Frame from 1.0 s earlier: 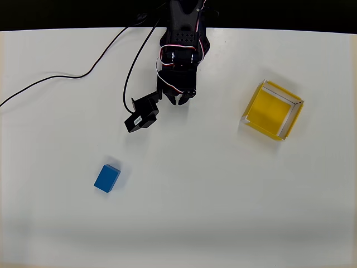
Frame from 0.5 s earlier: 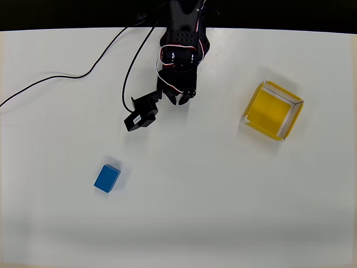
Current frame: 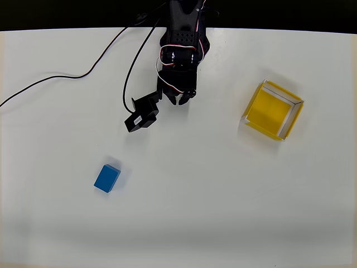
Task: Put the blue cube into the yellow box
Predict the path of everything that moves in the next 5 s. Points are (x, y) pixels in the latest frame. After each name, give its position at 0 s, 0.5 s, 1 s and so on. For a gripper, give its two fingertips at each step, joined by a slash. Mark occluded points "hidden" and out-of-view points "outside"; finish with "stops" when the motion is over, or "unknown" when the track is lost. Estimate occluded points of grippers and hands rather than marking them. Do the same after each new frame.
blue cube: (107, 178) (107, 178) (107, 178) (107, 178) (107, 178) (107, 178) (107, 178) (103, 178) (113, 185) (157, 193) (237, 154)
gripper: (176, 104)/(176, 104) (173, 111)/(173, 111) (158, 127)/(162, 128) (119, 142)/(139, 159) (89, 154)/(111, 179) (87, 167)/(111, 192) (95, 171)/(120, 191) (96, 176)/(111, 186) (101, 180)/(113, 187) (147, 196)/(163, 199) (235, 174)/(251, 167)

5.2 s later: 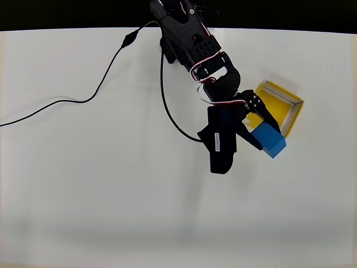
blue cube: (269, 139) (283, 123) (278, 119) (277, 110) (281, 106) stops
gripper: (262, 152)/(276, 143) (279, 133)/(292, 123) (275, 126)/(287, 117) (270, 117)/(281, 107) (271, 116)/(288, 99) (277, 140)/(288, 130) (210, 167)/(219, 166) (179, 144)/(187, 145) (177, 125)/(184, 125) (175, 110)/(177, 110) (174, 104)/(174, 104)

